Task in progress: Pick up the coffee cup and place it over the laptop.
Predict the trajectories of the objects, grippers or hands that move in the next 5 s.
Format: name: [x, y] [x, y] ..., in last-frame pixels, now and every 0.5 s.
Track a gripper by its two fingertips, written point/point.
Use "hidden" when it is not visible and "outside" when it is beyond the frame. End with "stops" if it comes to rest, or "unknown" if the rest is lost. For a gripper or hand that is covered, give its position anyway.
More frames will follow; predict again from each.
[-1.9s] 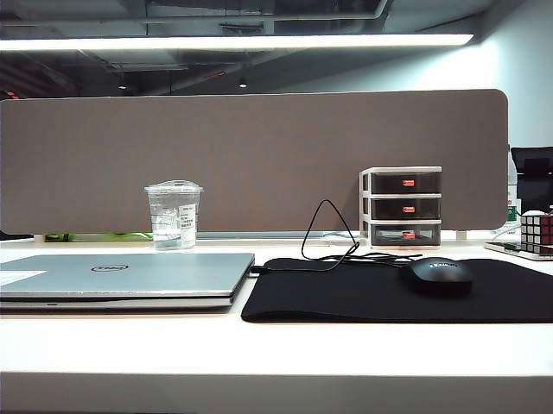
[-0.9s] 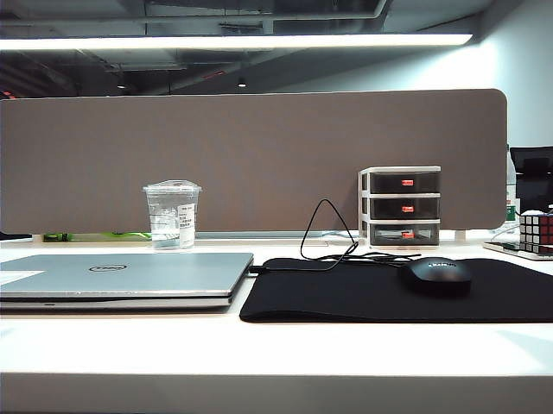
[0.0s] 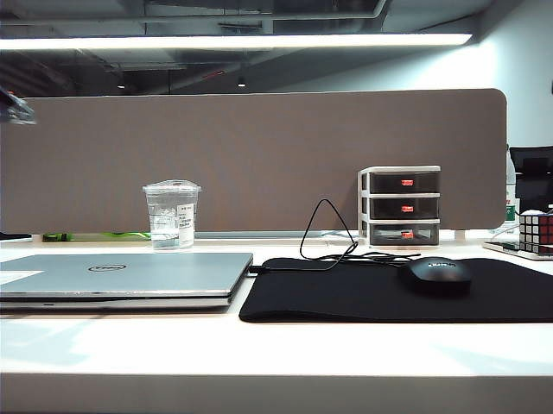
clear plastic lidded cup: [174, 215] [174, 215] [174, 215] [174, 215] [174, 215] [171, 213] [168, 212] [167, 213] [171, 211] [179, 188] [155, 172]
robot's left gripper: outside/[28, 122] [64, 137]/[95, 127] [124, 173]/[148, 165] [138, 199]/[173, 195] [144, 224]/[178, 225] [153, 217]/[186, 219] [159, 222]/[193, 223] [157, 216]/[191, 216] [169, 213]/[191, 213] [183, 185]/[197, 184] [162, 168]/[175, 167]
robot's right gripper: [551, 99]/[551, 100] [524, 78]/[542, 94] [465, 74]/[496, 92] [375, 76]/[403, 92] [374, 80]/[401, 93] [374, 79]/[401, 91] [371, 80]/[398, 91] [370, 86]/[396, 97] stops

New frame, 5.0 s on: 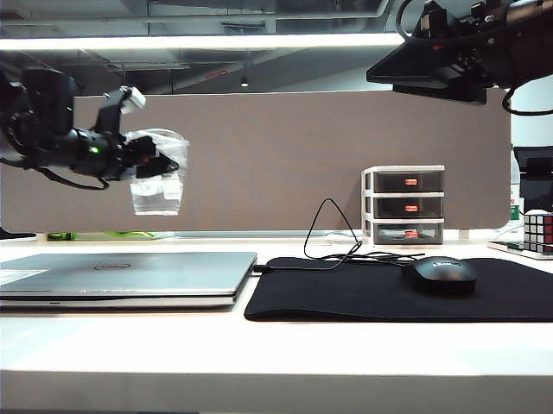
clear plastic lidded cup: [156, 172] [137, 175] [115, 188] [97, 205] [97, 211] stops
robot's left gripper: [163, 170]/[176, 169] [145, 161]/[159, 158] [121, 192]/[137, 189] [103, 204]/[121, 201] [107, 212]/[124, 212] [100, 221]/[132, 220] [89, 218]/[128, 214] [35, 160]/[83, 152] outside/[34, 97] outside outside
robot's right gripper: [368, 82]/[394, 94] [367, 76]/[392, 88] [364, 74]/[389, 87] [361, 72]/[385, 85] [356, 66]/[377, 82] [356, 66]/[377, 82] [356, 66]/[377, 82] [360, 57]/[379, 73] [403, 51]/[405, 52] [466, 46]/[468, 47] [544, 52]/[546, 52]

